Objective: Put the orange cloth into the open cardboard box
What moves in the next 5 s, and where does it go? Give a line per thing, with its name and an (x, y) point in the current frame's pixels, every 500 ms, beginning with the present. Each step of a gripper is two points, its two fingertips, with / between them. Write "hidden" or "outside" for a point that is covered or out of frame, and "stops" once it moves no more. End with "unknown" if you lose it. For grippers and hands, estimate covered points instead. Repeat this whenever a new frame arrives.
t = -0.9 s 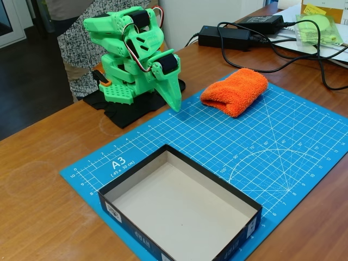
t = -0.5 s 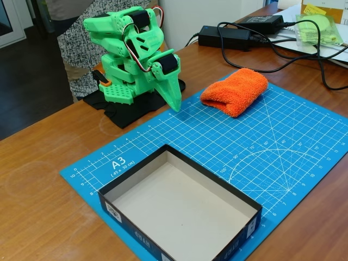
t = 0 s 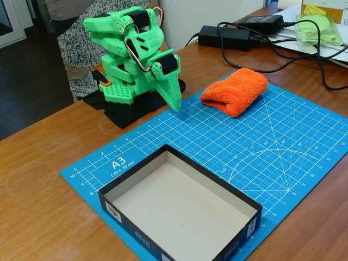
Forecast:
orange cloth: (235, 92) (235, 92) (235, 92) (235, 92) (235, 93) (232, 92) (210, 50) (174, 87) (159, 144) (160, 192) (159, 212)
gripper: (179, 108)/(179, 108) (179, 108)/(179, 108) (179, 108)/(179, 108) (188, 80)/(201, 72) (223, 78)/(248, 72) (219, 106)/(230, 106) (211, 50)/(213, 49) (155, 96)/(156, 95) (151, 138)/(152, 138) (147, 181)/(147, 182) (145, 164)/(153, 185)

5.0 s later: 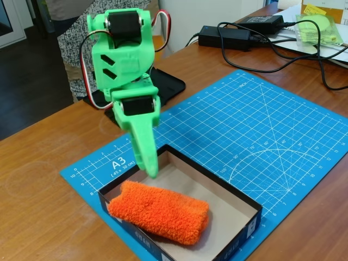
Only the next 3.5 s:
gripper: (145, 164)/(153, 185) (178, 45)/(199, 28) (181, 66)/(183, 63) (179, 107)/(180, 107) stops

